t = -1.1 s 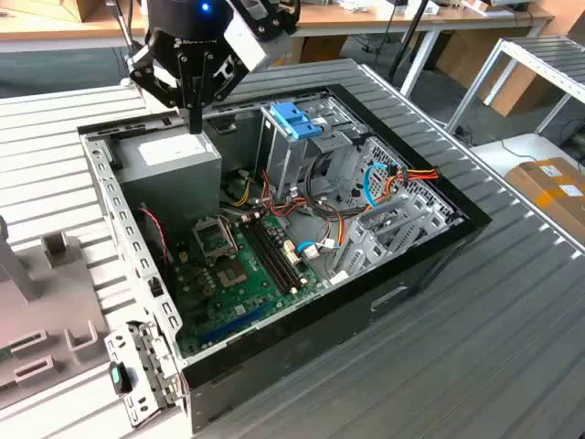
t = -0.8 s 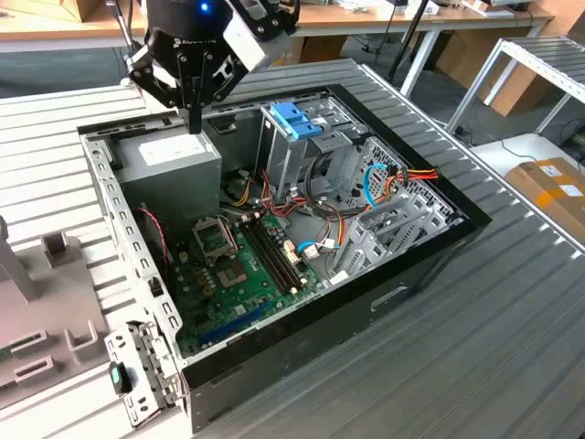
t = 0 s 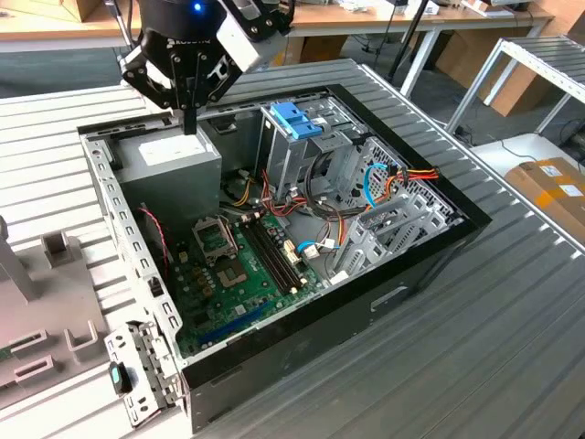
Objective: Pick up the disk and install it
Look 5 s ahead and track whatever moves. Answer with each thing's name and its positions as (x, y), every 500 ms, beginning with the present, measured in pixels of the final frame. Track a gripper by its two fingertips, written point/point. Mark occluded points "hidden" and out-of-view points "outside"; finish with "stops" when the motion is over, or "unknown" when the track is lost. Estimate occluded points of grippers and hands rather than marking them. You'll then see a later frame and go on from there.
gripper: (192, 134)/(192, 134) (189, 135)/(189, 135) (186, 136)/(186, 136) (185, 136)/(185, 136) (184, 136)/(184, 136) (183, 136)/(183, 136) (180, 137)/(180, 137) (179, 137)/(179, 137) (177, 138)/(177, 138) stops

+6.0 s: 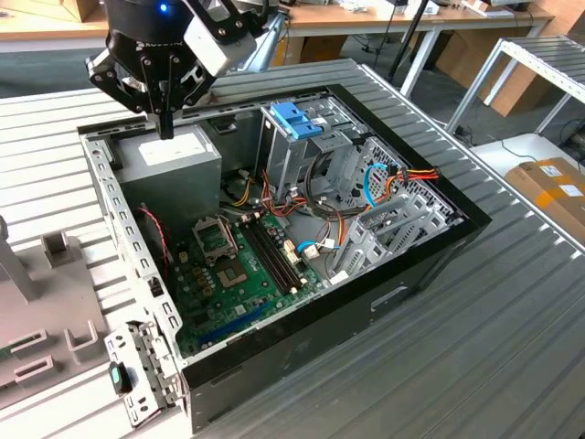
gripper: (170, 139)/(170, 139) (168, 140)/(168, 140) (165, 140)/(165, 140) (161, 141)/(161, 141) (158, 142)/(158, 142) (156, 142)/(156, 142) (154, 143)/(154, 143) (152, 143)/(152, 143) (149, 144)/(149, 144) (147, 144)/(147, 144) (144, 145)/(144, 145)

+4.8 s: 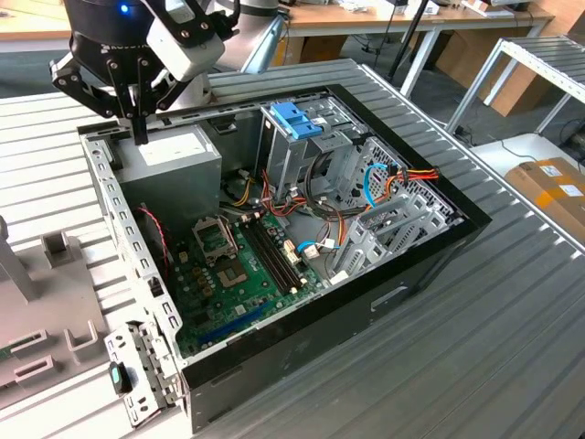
gripper: (145, 145)/(145, 145) (144, 145)/(143, 145) (142, 145)/(142, 145) (141, 146)/(141, 146) (140, 146)/(139, 146) (138, 146)/(138, 146) (135, 147)/(135, 147) (133, 147)/(132, 147) (130, 148)/(130, 148) (127, 149)/(127, 149) (125, 149)/(125, 149)

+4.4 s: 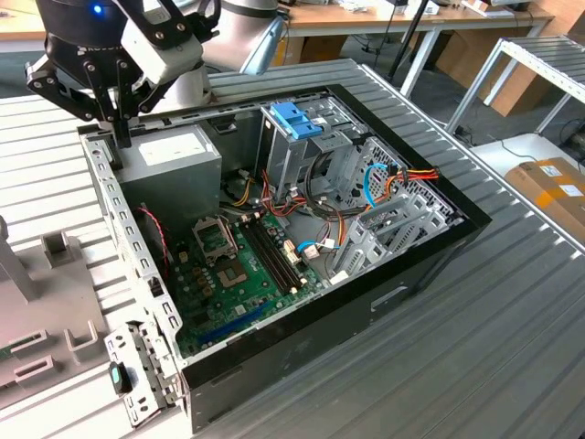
gripper: (128, 148)/(127, 148) (125, 149)/(125, 149) (121, 150)/(121, 150) (119, 150)/(119, 150) (116, 151)/(116, 151) (113, 151)/(113, 151) (110, 152)/(110, 152) (107, 153)/(107, 153) (103, 154)/(103, 154) (99, 155)/(99, 155) (95, 155)/(95, 156)

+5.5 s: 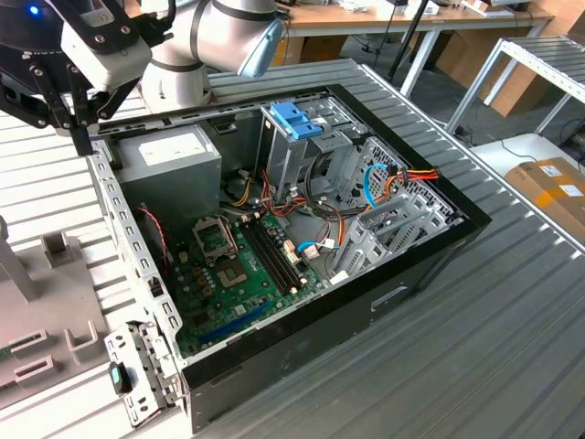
gripper: (89, 157)/(89, 157) (84, 158)/(84, 158) (78, 159)/(78, 159) (74, 160)/(74, 160) (68, 161)/(67, 161) (64, 162)/(64, 162) (62, 163)/(62, 163) (59, 163)/(59, 163) (56, 164)/(56, 164) (54, 164)/(53, 164) (51, 165)/(51, 165)

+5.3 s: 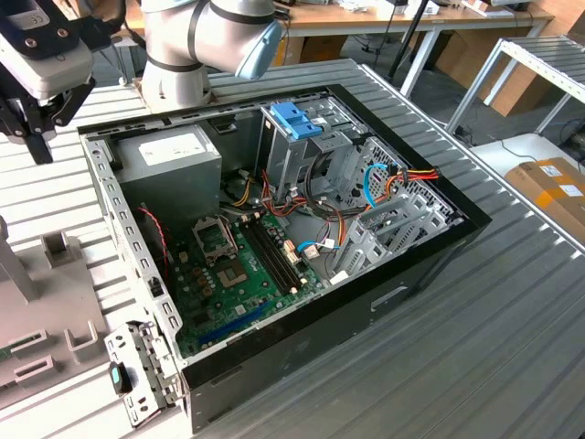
gripper: (49, 165)/(49, 165) (44, 166)/(44, 166) (42, 167)/(41, 167) (39, 168)/(38, 168) (35, 168)/(35, 168) (32, 169)/(32, 169) (30, 170)/(29, 170) (26, 170)/(26, 170) (24, 171)/(23, 171) stops

